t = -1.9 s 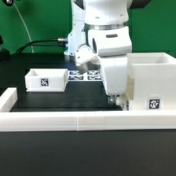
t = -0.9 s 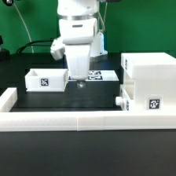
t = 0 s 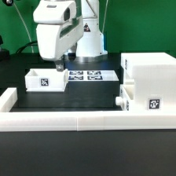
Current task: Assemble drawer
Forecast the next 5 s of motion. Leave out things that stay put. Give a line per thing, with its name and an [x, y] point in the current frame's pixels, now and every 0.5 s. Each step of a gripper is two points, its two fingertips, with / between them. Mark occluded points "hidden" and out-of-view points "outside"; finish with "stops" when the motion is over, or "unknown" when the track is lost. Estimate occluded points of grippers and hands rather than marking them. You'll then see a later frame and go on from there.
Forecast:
white drawer with knob: [46, 80] [46, 80] [46, 80] [46, 80] [46, 80] [46, 80] [47, 80] [48, 81] [50, 78] [56, 65] [60, 69]
gripper: [62, 70]/[70, 60] [43, 58]/[62, 53] [43, 56]/[67, 53] [51, 66]/[74, 66] [58, 78]/[81, 78] [54, 83]/[77, 82] [57, 83]/[72, 82] [64, 82]/[66, 82] [66, 80]/[68, 80] [71, 66]/[73, 65] [71, 67]/[72, 67]

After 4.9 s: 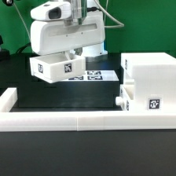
white drawer with knob: [58, 68] [68, 72] [77, 74] [91, 79] [100, 81] [104, 80] [107, 81] [114, 83] [117, 83] stops
gripper: [71, 66]/[73, 66] [77, 69]/[77, 69] [77, 70]/[77, 70] [89, 76]/[89, 75] [91, 78]/[91, 77] [96, 78]/[96, 77] [100, 78]/[100, 77] [104, 79]/[104, 79] [107, 79]/[107, 79] [107, 77]/[106, 73] [97, 61]/[95, 54]

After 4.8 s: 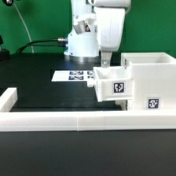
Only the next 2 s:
white drawer with knob: [117, 83] [117, 83] [117, 83] [125, 83] [141, 83]
gripper: [105, 67]/[103, 60] [79, 63]/[77, 56] [75, 81]/[74, 70] [91, 84]/[91, 72] [108, 86]/[107, 74]

